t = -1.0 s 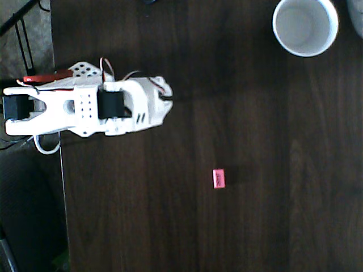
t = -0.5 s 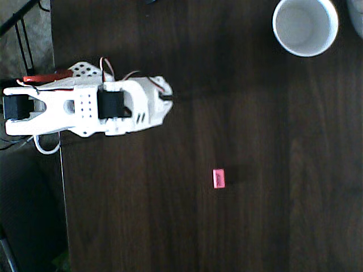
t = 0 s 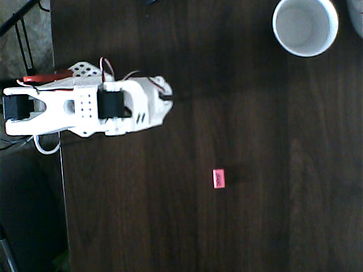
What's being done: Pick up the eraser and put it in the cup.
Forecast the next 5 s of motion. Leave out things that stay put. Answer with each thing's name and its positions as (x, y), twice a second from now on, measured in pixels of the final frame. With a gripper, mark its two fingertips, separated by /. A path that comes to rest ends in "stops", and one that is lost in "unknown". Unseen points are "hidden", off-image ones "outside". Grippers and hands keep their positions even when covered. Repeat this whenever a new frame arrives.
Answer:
white robot gripper: (172, 101)/(172, 95) (172, 101)/(172, 95) (175, 102)/(175, 97) (190, 124)/(193, 116) (209, 167)/(221, 149) (216, 188)/(235, 171) (218, 189)/(236, 177) (223, 187)/(236, 176) (227, 185)/(236, 175) (246, 151)/(251, 140) (274, 95)/(277, 81)

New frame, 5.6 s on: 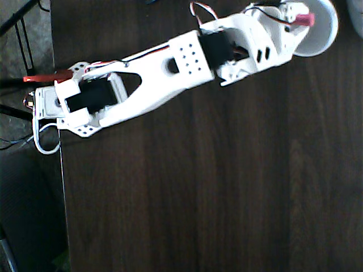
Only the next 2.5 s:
white robot gripper: (309, 28)/(308, 11) (297, 39)/(296, 26) (285, 51)/(285, 40) (273, 63)/(273, 55) (206, 105)/(205, 99) (183, 106)/(183, 100)

